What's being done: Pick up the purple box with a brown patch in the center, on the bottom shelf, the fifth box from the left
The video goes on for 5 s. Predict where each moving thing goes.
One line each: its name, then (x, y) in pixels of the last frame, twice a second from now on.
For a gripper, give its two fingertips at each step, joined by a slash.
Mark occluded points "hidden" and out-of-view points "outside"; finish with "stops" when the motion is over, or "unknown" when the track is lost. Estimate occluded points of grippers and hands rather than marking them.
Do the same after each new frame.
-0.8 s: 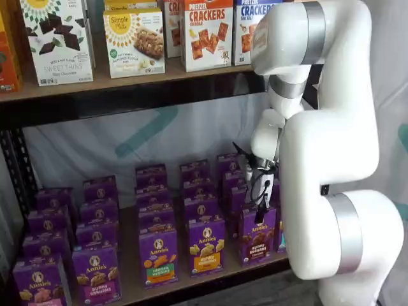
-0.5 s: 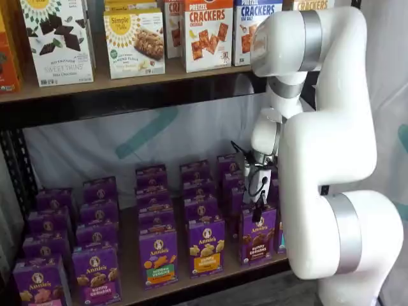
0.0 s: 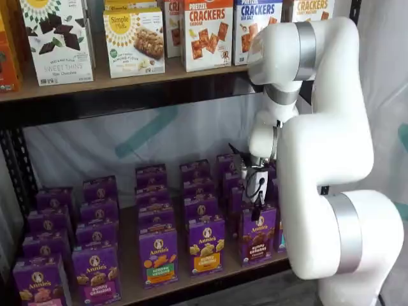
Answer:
purple chocolate Bunny Grahams box: (257, 236) (257, 236) (257, 236) (257, 236) (257, 236) (257, 236) (257, 236) (257, 238) (259, 244) (261, 248) (264, 247)
robot gripper: (254, 221)/(253, 213) (255, 225)/(253, 216) (256, 228)/(254, 219) (256, 231)/(254, 222) (256, 231)/(254, 222) (255, 230)/(253, 222) (254, 228)/(253, 222) (254, 230)/(253, 223) (255, 235)/(254, 228) (258, 238)/(256, 231) (261, 237)/(259, 230)

